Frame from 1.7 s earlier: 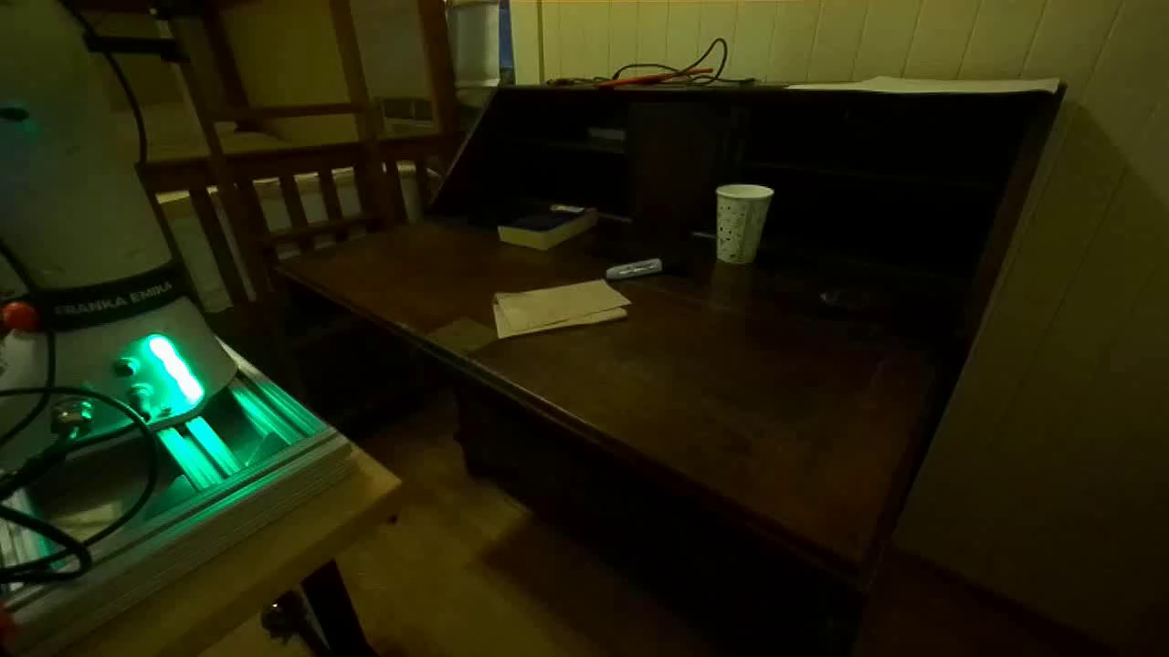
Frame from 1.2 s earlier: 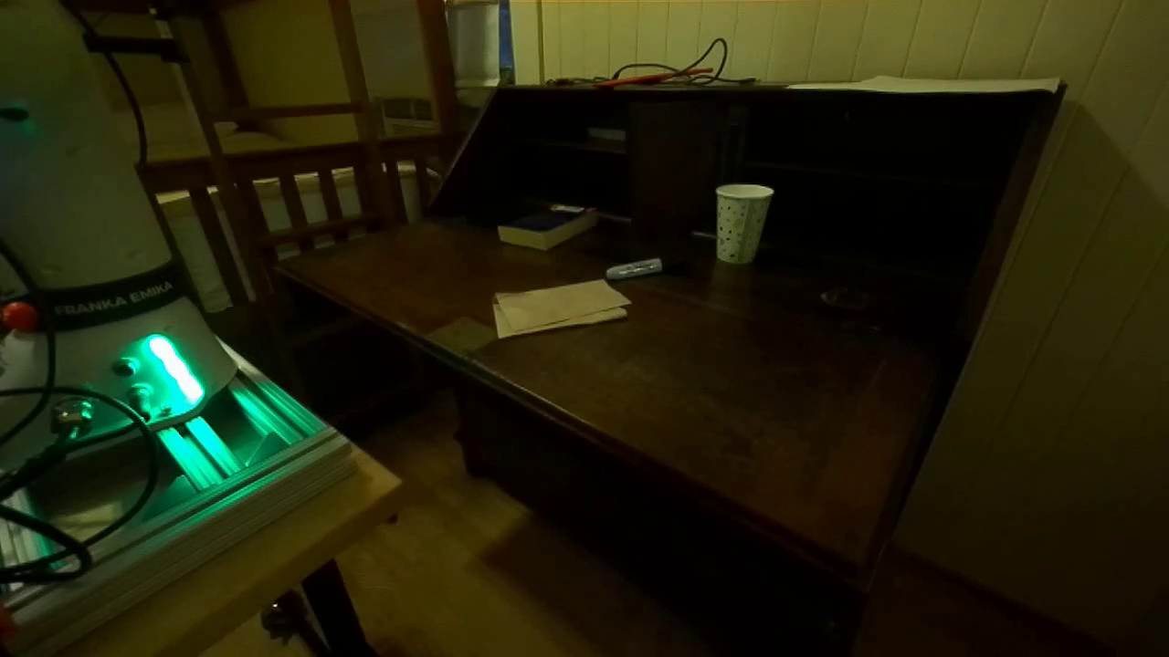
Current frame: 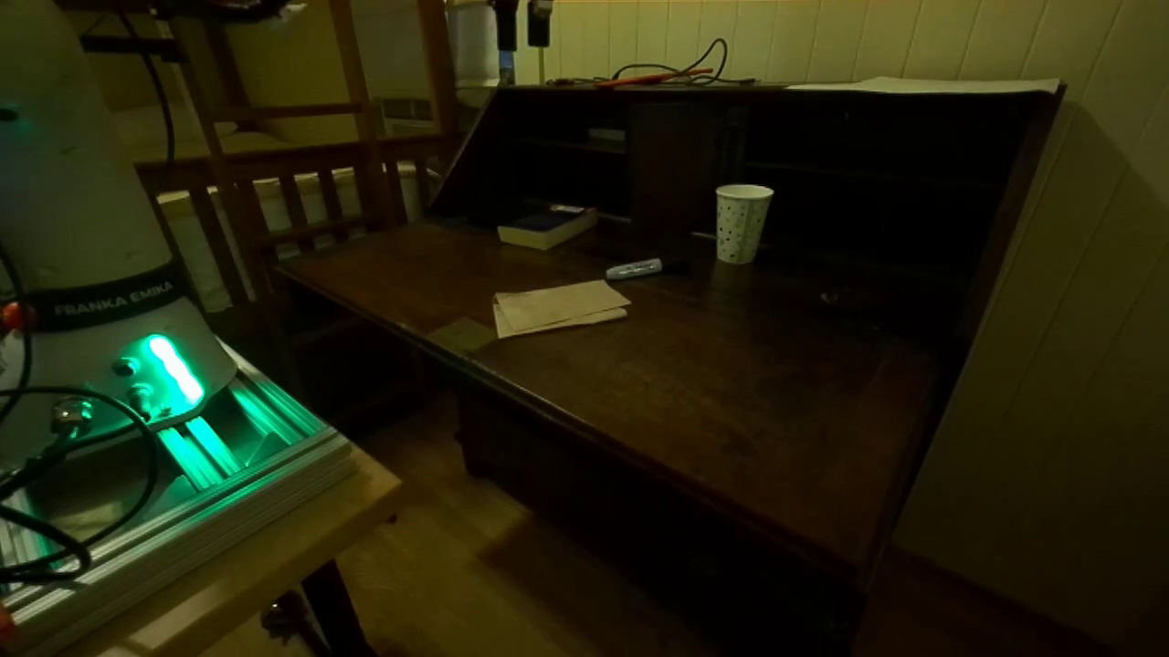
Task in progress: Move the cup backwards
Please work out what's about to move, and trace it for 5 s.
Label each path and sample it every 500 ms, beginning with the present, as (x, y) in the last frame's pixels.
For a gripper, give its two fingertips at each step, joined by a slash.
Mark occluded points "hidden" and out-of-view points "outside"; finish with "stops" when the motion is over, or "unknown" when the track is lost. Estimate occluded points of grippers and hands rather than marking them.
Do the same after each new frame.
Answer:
white dotted paper cup: (742, 223) (742, 223) (742, 223) (742, 223) (742, 223) (742, 223) (742, 223) (742, 223) (742, 223) (747, 223) (766, 220)
gripper: (540, 42)/(511, 48) (617, 86)/(594, 83) (669, 123)/(652, 113) (675, 125)/(659, 115) (703, 142)/(685, 128) (726, 160)/(700, 147) (746, 179)/(717, 167) (763, 198)/(733, 185) (765, 211)/(743, 199) (766, 212)/(760, 207) (778, 210)/(777, 209)

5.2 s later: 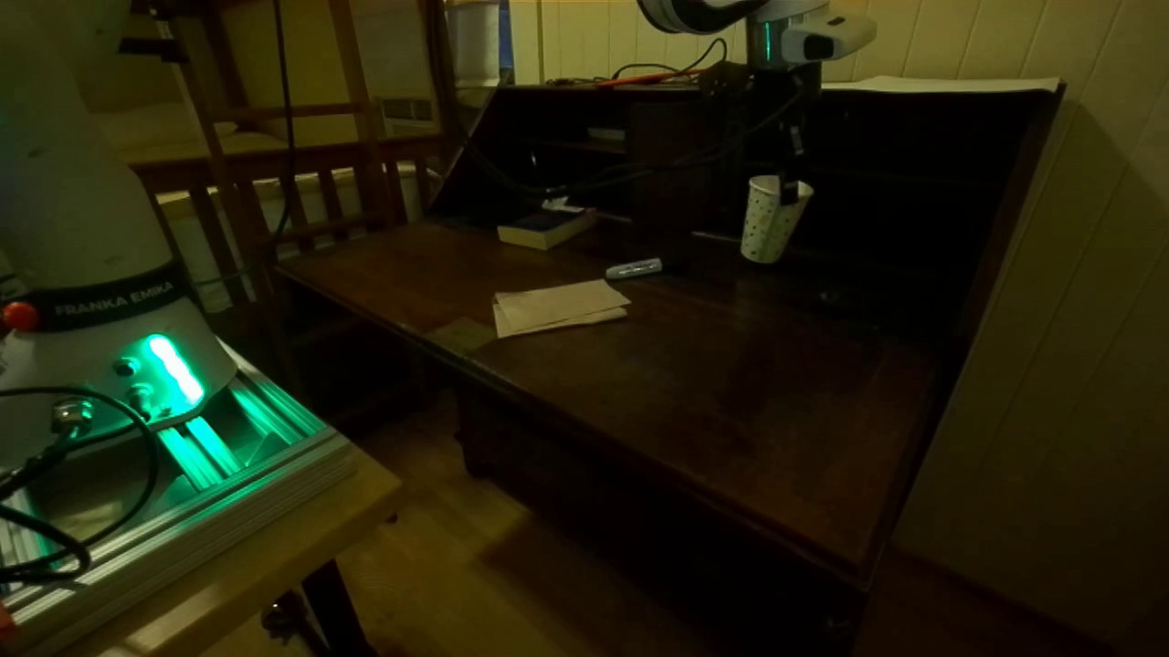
white dotted paper cup: (774, 219) (798, 212) (817, 214) (829, 217) stops
gripper: (789, 205)/(788, 204) (814, 193)/(814, 192) (832, 200)/(831, 199) (843, 200)/(842, 199) (849, 202)/(842, 191) (855, 192)/(841, 172) (841, 211)/(831, 194) (838, 208)/(835, 202) (836, 208)/(836, 208) (842, 206)/(841, 205) (844, 203)/(844, 202)

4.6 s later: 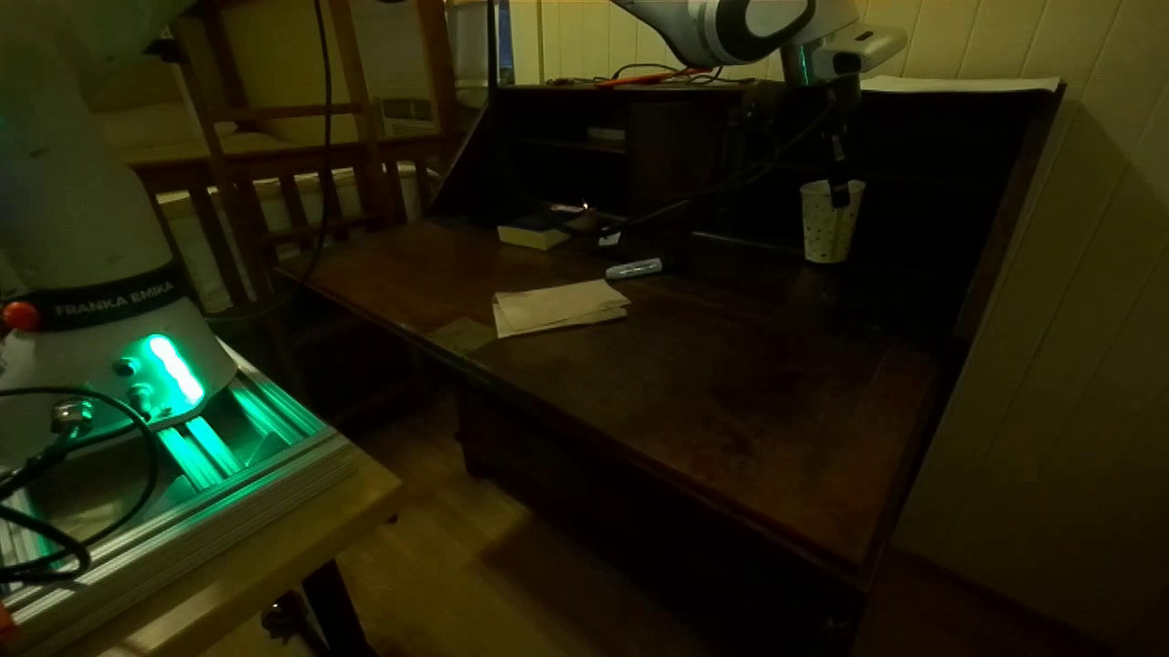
gripper: (842, 206)/(841, 205) (846, 202)/(845, 200) (847, 210)/(842, 195) (854, 203)/(847, 177) (854, 198)/(846, 172) (843, 179)/(824, 157) (818, 188)/(792, 170) (824, 199)/(794, 181) (824, 202)/(794, 184) (829, 219)/(797, 202) (829, 227)/(811, 219)

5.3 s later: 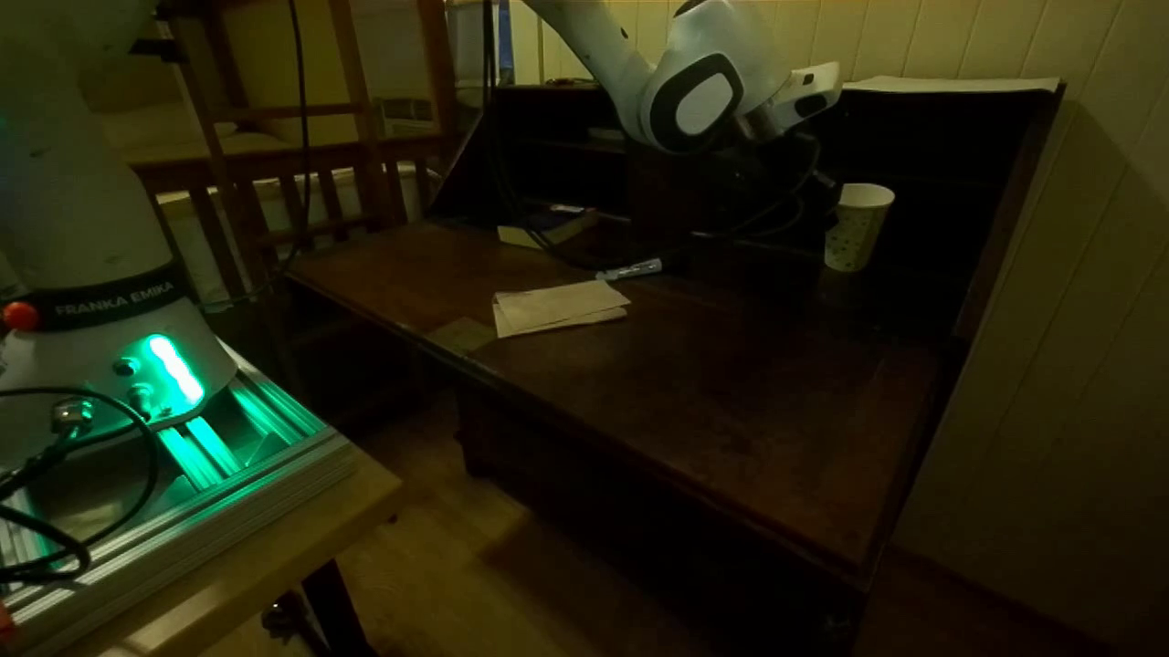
gripper: (830, 226)/(826, 225) (815, 227)/(815, 227) (846, 239)/(846, 239) (855, 241)/(854, 241) (854, 241)/(854, 241) (848, 230)/(848, 230) (840, 220)/(840, 220) (837, 218)/(837, 218) (850, 208)/(850, 208) (840, 209)/(834, 209) (845, 195)/(809, 194)

